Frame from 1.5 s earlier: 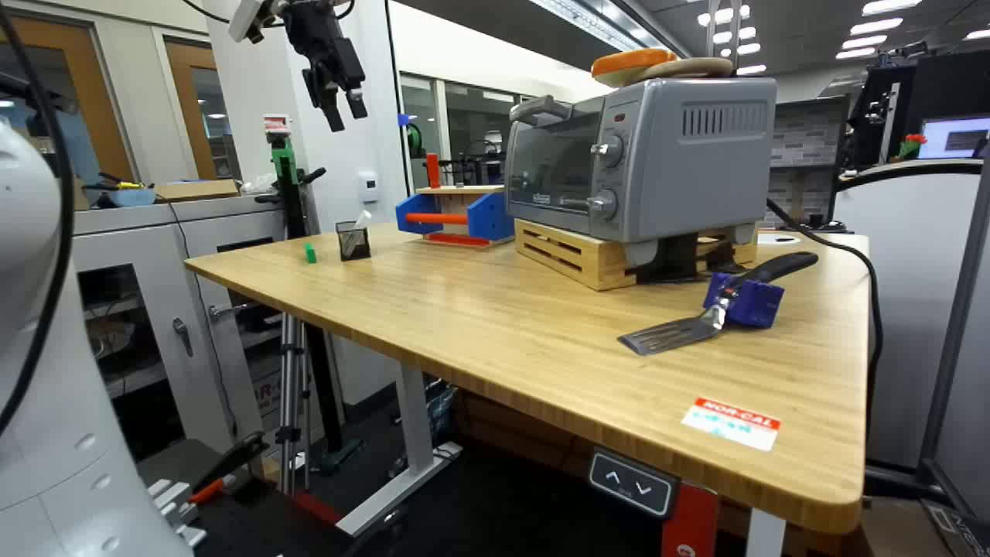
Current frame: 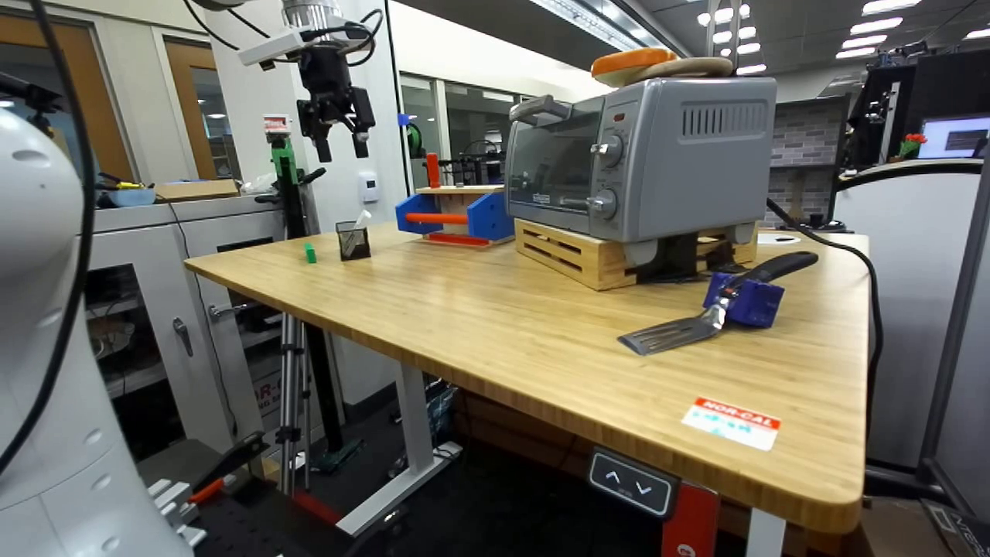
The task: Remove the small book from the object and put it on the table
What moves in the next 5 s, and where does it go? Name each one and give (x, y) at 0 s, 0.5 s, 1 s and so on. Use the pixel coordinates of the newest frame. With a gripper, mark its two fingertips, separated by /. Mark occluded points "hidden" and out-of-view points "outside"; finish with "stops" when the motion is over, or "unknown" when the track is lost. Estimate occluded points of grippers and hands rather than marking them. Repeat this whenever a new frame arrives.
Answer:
gripper: (362, 158)/(327, 162) (366, 168)/(330, 172) (370, 166)/(333, 171) (363, 169)/(324, 169) (366, 164)/(320, 161) (384, 171)/(339, 173) (386, 179)/(343, 183) (383, 186)/(340, 188) (366, 194)/(321, 195) (363, 202)/(318, 202) (368, 203)/(325, 203)

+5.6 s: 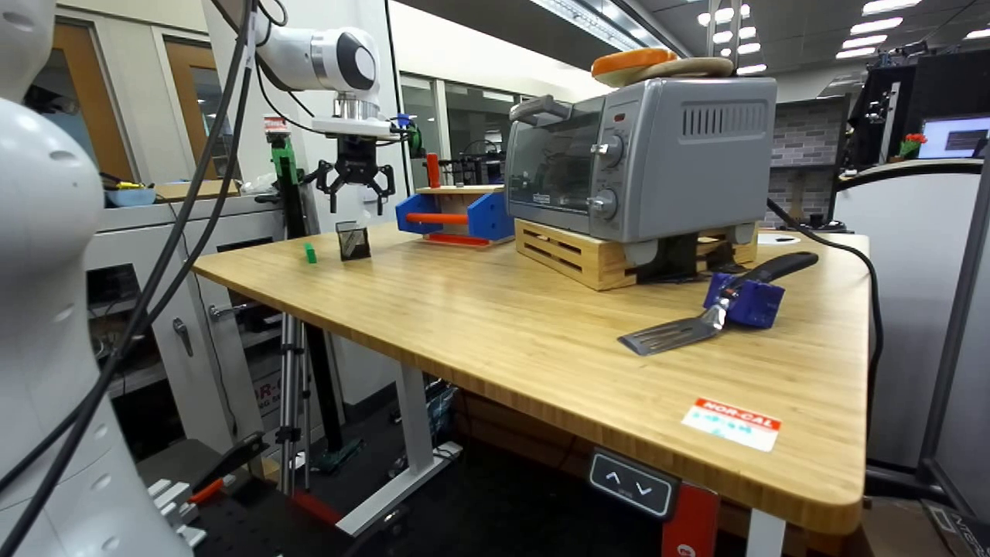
small white and yellow book: (356, 235) (356, 235) (356, 235) (356, 235) (356, 235) (356, 235) (355, 232) (360, 230) (365, 227) (369, 199) (374, 164)
gripper: (377, 216)/(335, 214) (384, 217)/(342, 214) (378, 219)/(336, 215) (378, 227)/(337, 223) (372, 229)/(346, 227) (371, 228)/(346, 225) (364, 226)/(353, 225) (361, 222)/(355, 222) (362, 221)/(356, 221) (366, 191)/(359, 191) (372, 148)/(366, 148)

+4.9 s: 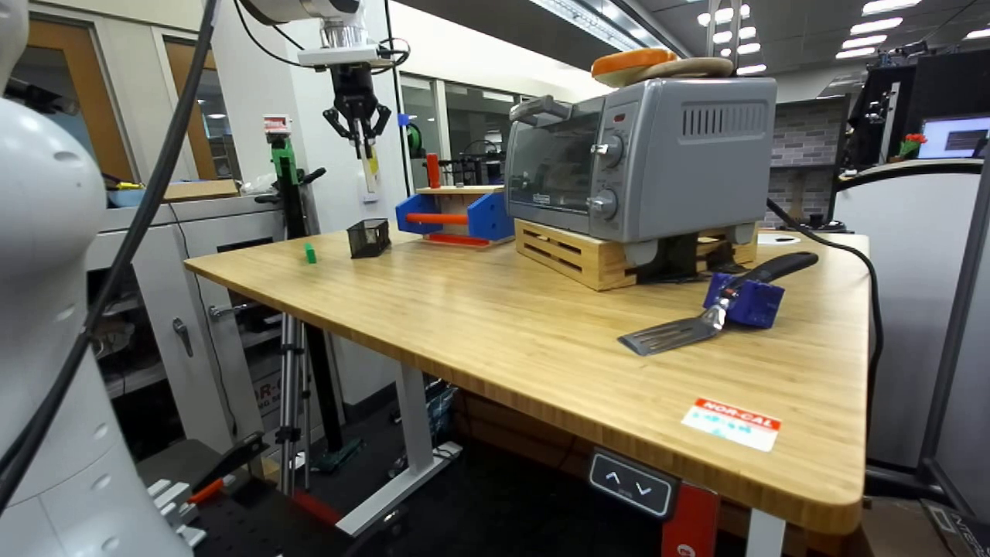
small white and yellow book: (370, 169) (385, 153) (376, 172) (370, 184) (356, 207) (338, 222) (337, 218) (349, 233) (351, 238) stops
gripper: (369, 158)/(362, 159) (378, 141)/(372, 142) (363, 161)/(358, 162) (353, 172)/(349, 174) (330, 198)/(328, 199) (314, 211)/(314, 211) (314, 206)/(314, 206) (325, 221)/(325, 220) (328, 227)/(328, 226) stops

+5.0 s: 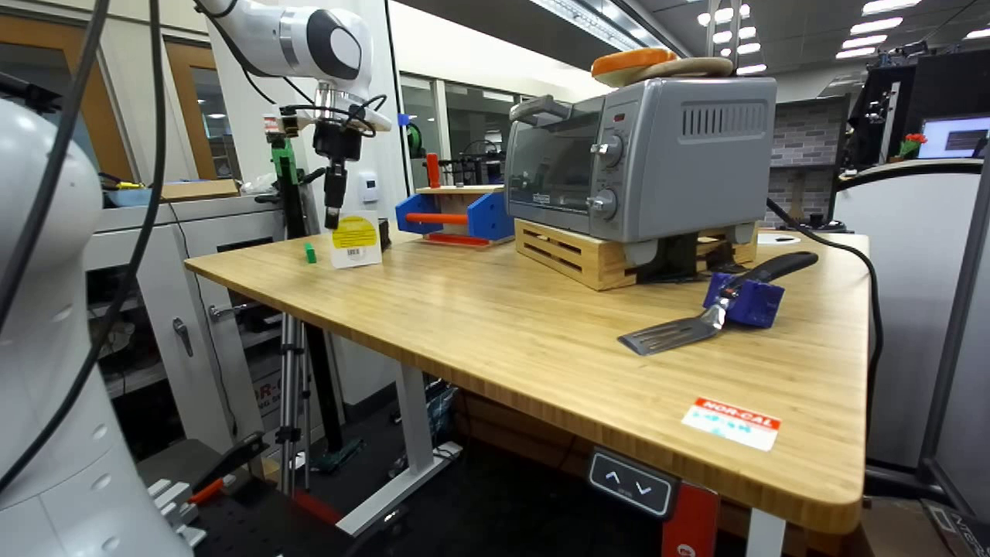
gripper: (332, 229)/(331, 229) (332, 229)/(332, 229) (334, 230)/(333, 229) (336, 231)/(335, 230) (336, 231)/(335, 230) (346, 250)/(343, 247) (354, 246)/(346, 239) (362, 245)/(353, 236) (367, 226)/(355, 218) (357, 191)/(343, 185) (351, 159)/(335, 153)

